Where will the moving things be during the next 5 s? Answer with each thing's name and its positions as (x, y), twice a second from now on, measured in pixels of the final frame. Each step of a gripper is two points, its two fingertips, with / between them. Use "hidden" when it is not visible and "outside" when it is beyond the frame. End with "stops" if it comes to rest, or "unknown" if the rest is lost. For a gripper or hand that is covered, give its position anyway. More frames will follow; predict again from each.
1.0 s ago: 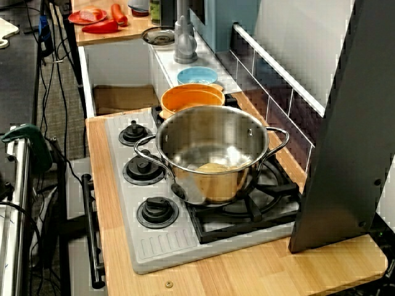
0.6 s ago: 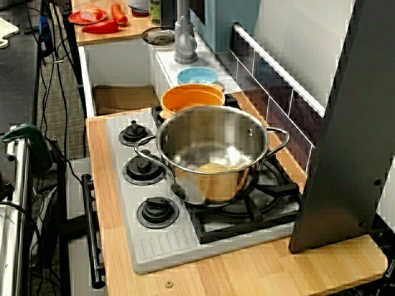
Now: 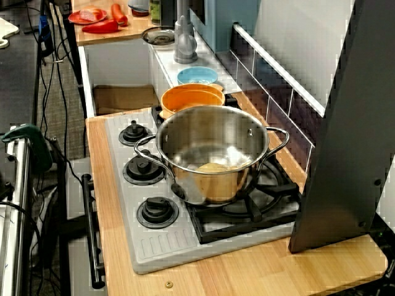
black robot gripper: outside outside outside outside outside (81, 63)/(64, 48) (125, 50)/(108, 33) (136, 38)/(129, 24) (121, 35)/(135, 25) (106, 39)/(131, 28) (103, 49)/(131, 34)

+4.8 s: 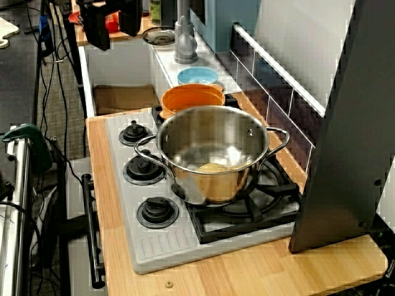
black robot gripper: (102, 49)/(130, 35) (108, 50)/(135, 35) (125, 57)/(148, 44) (135, 75)/(160, 62) (142, 91)/(169, 77) (144, 97)/(171, 83) (146, 96)/(171, 82) (148, 99)/(172, 84) (147, 120)/(172, 103) stops

